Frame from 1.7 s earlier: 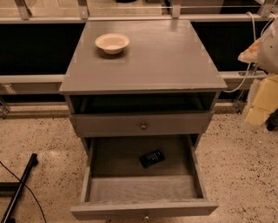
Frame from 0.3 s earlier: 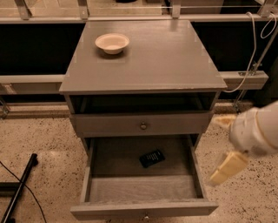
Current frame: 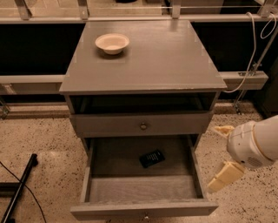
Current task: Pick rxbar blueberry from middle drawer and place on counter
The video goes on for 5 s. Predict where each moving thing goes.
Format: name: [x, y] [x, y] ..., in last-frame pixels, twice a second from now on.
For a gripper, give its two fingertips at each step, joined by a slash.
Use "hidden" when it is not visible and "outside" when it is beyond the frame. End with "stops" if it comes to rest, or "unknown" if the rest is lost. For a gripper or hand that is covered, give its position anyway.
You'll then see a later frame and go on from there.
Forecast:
robot gripper: [212, 129]/[206, 190] [196, 143]/[187, 197] [189, 153]/[177, 203] [183, 157]/[168, 204] [159, 151]/[145, 197] [157, 150]/[142, 191] [157, 146]/[141, 183] [157, 144]/[140, 177] [158, 144]/[139, 173] [162, 148]/[143, 171] [157, 153]/[148, 163]

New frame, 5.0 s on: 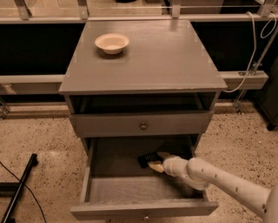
dark blue rxbar snack bar: [151, 159] [148, 156] [146, 158] [147, 163] [150, 166] [154, 168] [154, 177] [152, 185] stops
robot gripper: [157, 153]/[148, 163] [155, 154]/[149, 161] [153, 156]/[150, 159] [151, 156]/[150, 158] [153, 155]/[152, 158] [154, 153]/[153, 155] [155, 140]/[154, 143] [156, 129]/[155, 132] [156, 137]/[154, 140] [153, 147]/[147, 169] [152, 155]/[144, 182]

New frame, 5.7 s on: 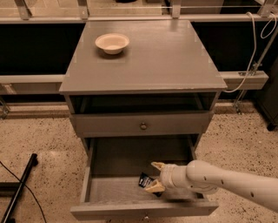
dark blue rxbar snack bar: [152, 185] [152, 185] [152, 185] [152, 185] [152, 182] [153, 179] [153, 171] [151, 155] [152, 139] [155, 117] [158, 92]
robot gripper: [151, 163]/[144, 189] [155, 163]/[146, 191] [157, 167]/[149, 194] [157, 170]/[149, 194] [155, 176]/[150, 188] [154, 177]/[152, 183] [153, 170]/[152, 173] [152, 156]/[151, 158] [155, 139]/[154, 142] [159, 117]/[158, 121] [160, 91]/[159, 95]

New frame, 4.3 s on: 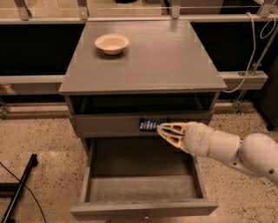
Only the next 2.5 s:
dark blue rxbar snack bar: [155, 125] [157, 100] [159, 75] [155, 63] [155, 69] [157, 78]
robot gripper: [159, 126]/[157, 129] [160, 100]/[159, 104] [161, 74]/[160, 78] [156, 58]/[155, 62] [155, 43]/[150, 60] [156, 34]/[148, 64]

